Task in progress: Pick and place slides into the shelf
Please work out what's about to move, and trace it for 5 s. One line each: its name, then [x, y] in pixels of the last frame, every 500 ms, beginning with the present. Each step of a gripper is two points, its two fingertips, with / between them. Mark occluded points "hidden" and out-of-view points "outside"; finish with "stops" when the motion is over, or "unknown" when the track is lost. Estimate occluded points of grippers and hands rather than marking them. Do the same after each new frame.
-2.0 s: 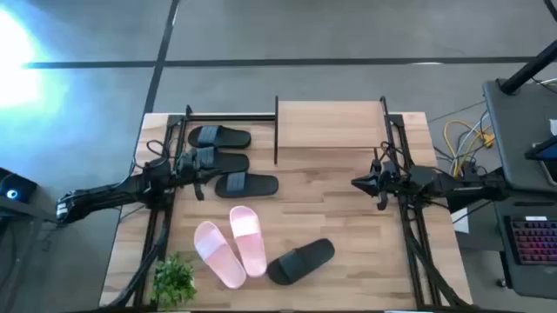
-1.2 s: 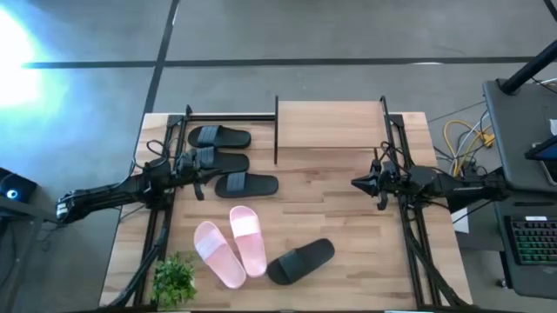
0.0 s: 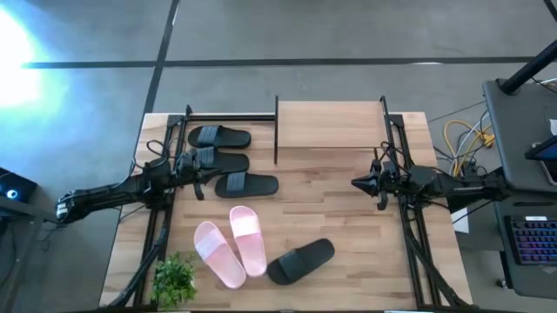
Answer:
black slide sandal: [300, 262] [300, 262] [300, 262] [300, 262] [300, 262] [300, 262] [300, 262] [299, 262] [299, 263] [300, 263] [297, 241]
robot's right gripper: [351, 183]/[351, 182] [352, 170]/[352, 170] [353, 170]/[353, 170] [347, 186]/[346, 187] [332, 208]/[333, 207] [327, 237]/[328, 231] [306, 253]/[309, 248] [288, 264]/[292, 258] [294, 265]/[298, 260] [297, 265]/[297, 265] [291, 240]/[291, 240]

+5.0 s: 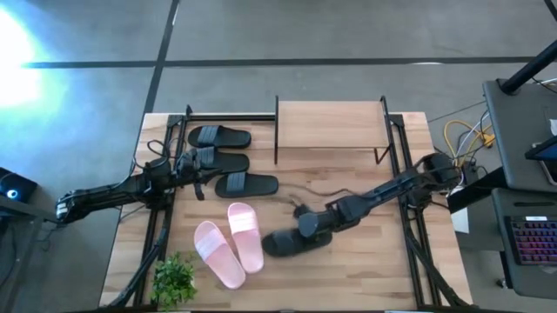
black slide sandal: [297, 241] [307, 208] [311, 189] [306, 190] [301, 190] [302, 191] [302, 191] [302, 191] [295, 182] [295, 181] [292, 177]
robot's right gripper: [291, 240]/[291, 240] [319, 195]/[319, 195] [299, 183]/[299, 183] [296, 181]/[298, 183] [284, 195]/[291, 192] [316, 205]/[317, 205] [325, 224]/[325, 224] [323, 222]/[323, 221] [303, 203]/[303, 203] [313, 207]/[313, 207] [306, 201]/[306, 201]

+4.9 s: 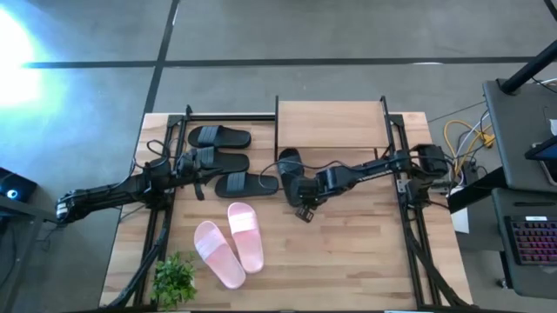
robot's left gripper: [224, 171]/[224, 171] [224, 171]/[224, 171] [224, 171]/[224, 171] [224, 171]/[224, 171] [224, 171]/[224, 171] [215, 153]/[215, 153] [196, 140]/[196, 140] [217, 164]/[217, 164] [231, 177]/[231, 177] [224, 185]/[227, 182] [224, 188]/[231, 184]
robot's right gripper: [306, 201]/[306, 201] [301, 195]/[301, 195] [301, 190]/[301, 189] [269, 197]/[271, 195] [258, 186]/[266, 182] [267, 175]/[274, 171] [270, 161]/[278, 159] [277, 167]/[286, 165] [299, 176]/[309, 172] [312, 178]/[321, 176] [314, 177]/[324, 176]

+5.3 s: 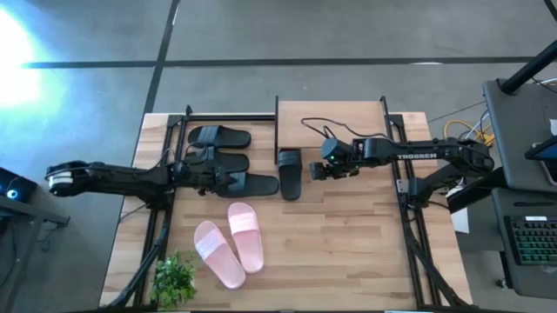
black slide sandal: [246, 185] [252, 188] [255, 189] [271, 203] [287, 218] [304, 232] [299, 230] [293, 229] [285, 229] [293, 235] [294, 239]
robot's left gripper: [234, 184]/[239, 181] [246, 186]/[246, 186] [247, 187]/[247, 187] [276, 194]/[276, 194] [296, 225]/[296, 225] [299, 222]/[300, 226] [296, 219]/[297, 227] [286, 221]/[286, 230] [282, 224]/[281, 231] [288, 227]/[288, 233] [269, 228]/[269, 236]
robot's right gripper: [314, 176]/[324, 175] [314, 176]/[324, 175] [315, 176]/[326, 176] [333, 183]/[343, 182] [345, 212]/[356, 212] [325, 236]/[335, 237] [312, 243]/[312, 243] [309, 251]/[309, 251] [309, 246]/[309, 246] [308, 250]/[308, 250] [316, 258]/[316, 258]

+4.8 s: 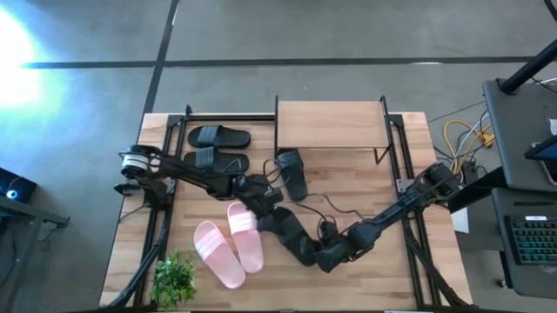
black slide sandal: [294, 237] [293, 243] [298, 248] [319, 258] [319, 258] [319, 258] [319, 258] [319, 258] [319, 245] [321, 216] [320, 198]
robot's left gripper: [287, 228]/[286, 234] [261, 224]/[262, 232] [270, 231]/[271, 239] [295, 227]/[296, 235] [264, 224]/[263, 235] [250, 223]/[246, 236] [238, 212]/[236, 225] [237, 209]/[236, 222] stops
robot's right gripper: [311, 255]/[311, 255] [321, 261]/[321, 261] [311, 250]/[311, 250] [323, 248]/[323, 248] [337, 249]/[337, 249] [326, 230]/[327, 229] [321, 240]/[322, 227] [323, 258]/[323, 246] [317, 232]/[318, 227] [332, 195]/[332, 195] [325, 174]/[325, 173]

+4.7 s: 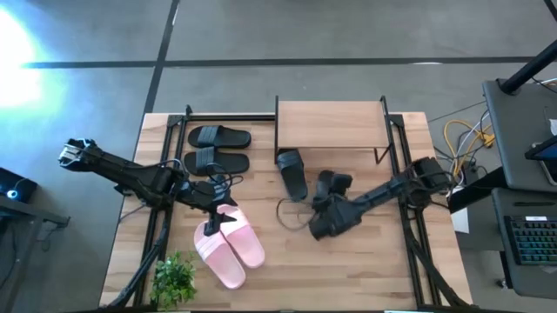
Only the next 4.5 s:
black slide sandal: [322, 203] [319, 196] [317, 189] [320, 189] [319, 187] stops
robot's left gripper: [238, 207]/[237, 220] [238, 206]/[237, 219] [238, 206]/[238, 218] [238, 206]/[238, 218] [238, 206]/[238, 218] [238, 206]/[238, 218] [239, 209]/[240, 220] [215, 230]/[218, 241] [205, 237]/[210, 250] [214, 256]/[222, 268]
robot's right gripper: [331, 184]/[332, 184] [321, 171]/[321, 170] [317, 171]/[319, 164] [325, 179]/[327, 171] [319, 176]/[322, 168] [322, 190]/[322, 181] [318, 226]/[321, 216] [312, 252]/[315, 241] [314, 251]/[318, 240] [335, 251]/[338, 239]

